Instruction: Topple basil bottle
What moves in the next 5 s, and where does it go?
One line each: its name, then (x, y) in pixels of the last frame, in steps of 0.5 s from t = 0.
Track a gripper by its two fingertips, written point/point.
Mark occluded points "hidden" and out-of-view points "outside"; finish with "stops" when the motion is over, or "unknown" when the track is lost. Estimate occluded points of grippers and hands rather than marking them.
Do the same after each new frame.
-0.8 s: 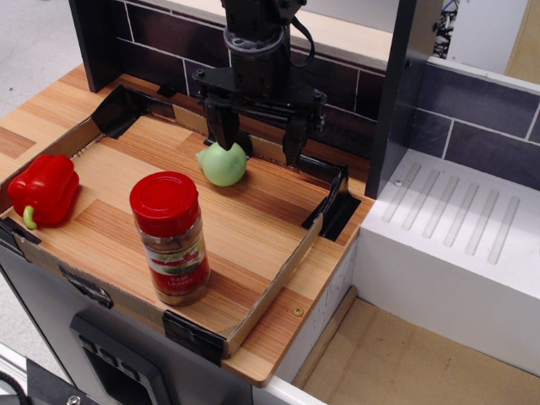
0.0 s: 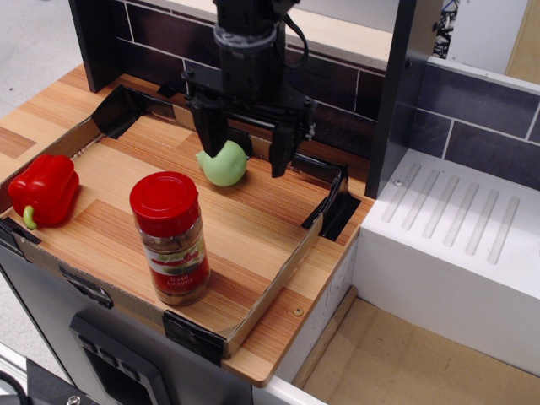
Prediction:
basil bottle with red lid: (172, 239) (172, 239) (172, 239) (169, 243) (167, 247) (167, 249) (171, 251) (182, 247) (196, 242) (198, 247) (198, 253)
black robot gripper: (213, 157)/(278, 176) (187, 160)/(246, 190) (157, 159)/(214, 192) (144, 177)/(205, 206) (131, 193)/(197, 217) (123, 214)/(199, 231) (124, 232)/(204, 241) (135, 226)/(213, 226) (149, 212)/(227, 204) (154, 221)/(226, 207) (155, 222)/(225, 209)

